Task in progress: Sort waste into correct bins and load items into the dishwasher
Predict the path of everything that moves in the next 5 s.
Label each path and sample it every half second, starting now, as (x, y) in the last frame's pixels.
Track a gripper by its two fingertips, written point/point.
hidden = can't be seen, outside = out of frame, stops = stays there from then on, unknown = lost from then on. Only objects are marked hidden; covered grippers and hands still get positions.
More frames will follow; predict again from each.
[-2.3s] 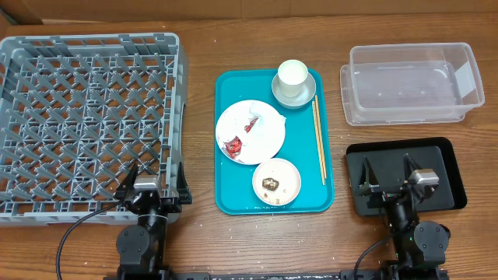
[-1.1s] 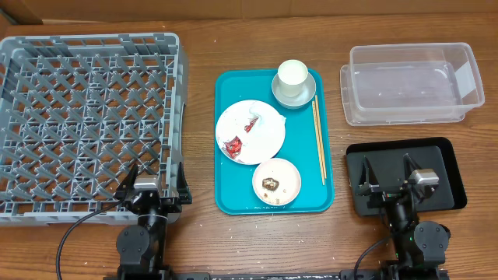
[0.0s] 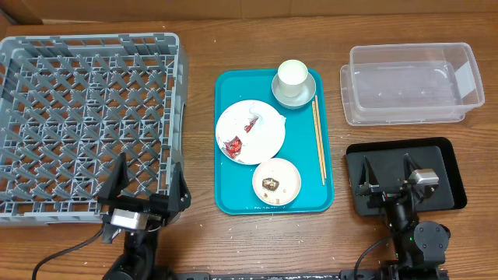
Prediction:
robot's left gripper: (127, 151)/(178, 161) (145, 93)/(193, 108) (208, 88)/(245, 100) (248, 103)/(282, 114) (223, 90)/(260, 94) (77, 84)/(116, 61) (60, 91)/(97, 64) stops
robot's right gripper: (364, 157)/(404, 156) (364, 157)/(404, 156) (364, 157)/(404, 156) (364, 157)/(404, 156) (364, 157)/(404, 156) (364, 157)/(404, 156) (388, 161)/(433, 142) (362, 95)/(405, 65) (285, 56)/(301, 67) (236, 118)/(263, 122) (258, 123)/(272, 126)

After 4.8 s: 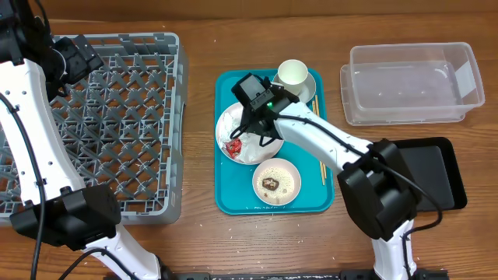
large white napkin: (262, 129) (261, 133) (258, 126) (261, 136) (264, 145) (263, 145) (261, 147) (296, 113) (331, 78) (371, 73) (387, 85)
red wrapper: (240, 138) (242, 141) (240, 117) (241, 131) (243, 144) (243, 144) (244, 145) (246, 143) stops
small crumpled white tissue: (233, 128) (233, 129) (231, 141) (229, 146) stops
robot's right gripper: (251, 124)/(274, 128) (267, 126)/(267, 126) (271, 85)/(271, 85) (264, 114)/(265, 114) (257, 123)/(267, 126) (247, 135)/(267, 138) (264, 137)/(264, 137) (264, 115)/(264, 115) (336, 64)/(336, 64) (382, 53)/(406, 73) (275, 74)/(309, 85)

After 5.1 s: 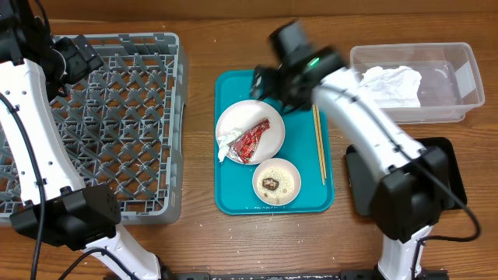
red wrapper: (249, 142) (248, 142) (247, 144) (248, 143) (281, 110) (350, 72) (386, 83) stops
small crumpled white tissue: (226, 145) (226, 145) (226, 145) (228, 144) (230, 144) (230, 144) (231, 144) (233, 145) (241, 136) (293, 84) (354, 61)
robot's right gripper: (256, 91)/(293, 100) (241, 131)/(268, 140) (243, 133)/(263, 140) (251, 140)/(253, 141) (271, 103)/(271, 103) (384, 52)/(393, 62) (325, 58)/(356, 81) (206, 135)/(242, 131) (225, 141)/(252, 140) (252, 112)/(253, 112) (394, 38)/(417, 62)

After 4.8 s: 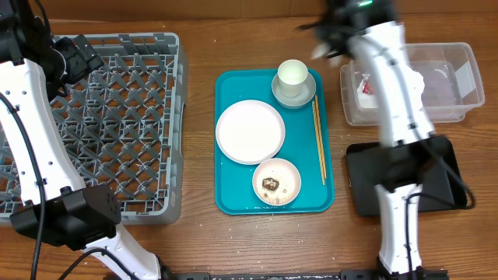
small crumpled white tissue: (324, 53) (399, 73) stops
robot's left gripper: (61, 91)/(98, 64) (62, 91)/(98, 64) (62, 91)/(98, 64) (71, 91)/(105, 62) (169, 96)/(203, 78) (258, 123)/(290, 132) (292, 169)/(313, 184) (284, 179)/(302, 196) (300, 163)/(317, 176) (287, 81)/(308, 87) (285, 72)/(311, 91)
robot's right gripper: (342, 45)/(344, 46) (398, 44)/(424, 74) (451, 34)/(474, 71) outside stops

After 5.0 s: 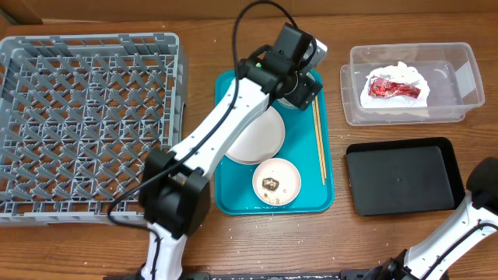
white cup: hidden hidden hidden hidden (142, 26) (97, 60) (101, 80) (100, 94) (95, 107) stops
robot's left gripper: (285, 72)/(311, 91) (302, 65)/(319, 82) (305, 82)/(310, 86) (307, 59)/(307, 59) (141, 8)/(141, 8) (82, 46)/(82, 46) (94, 74)/(94, 73) (86, 87)/(85, 86) (73, 115)/(72, 110) (62, 92)/(62, 92) (97, 96)/(97, 96)

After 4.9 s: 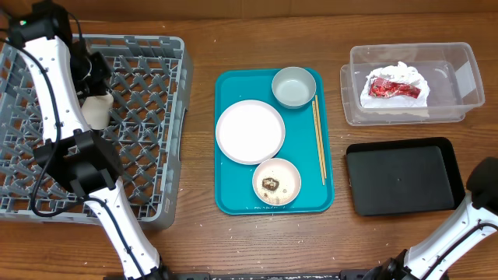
robot's left gripper: (105, 94)/(105, 94) (97, 86)/(97, 86) (103, 98)/(104, 98) (41, 109)/(41, 109) (92, 93)/(92, 93) (75, 114)/(75, 114) (77, 96)/(77, 96) (86, 98)/(86, 98) (70, 114)/(70, 114) (143, 72)/(143, 72) (213, 84)/(213, 84)

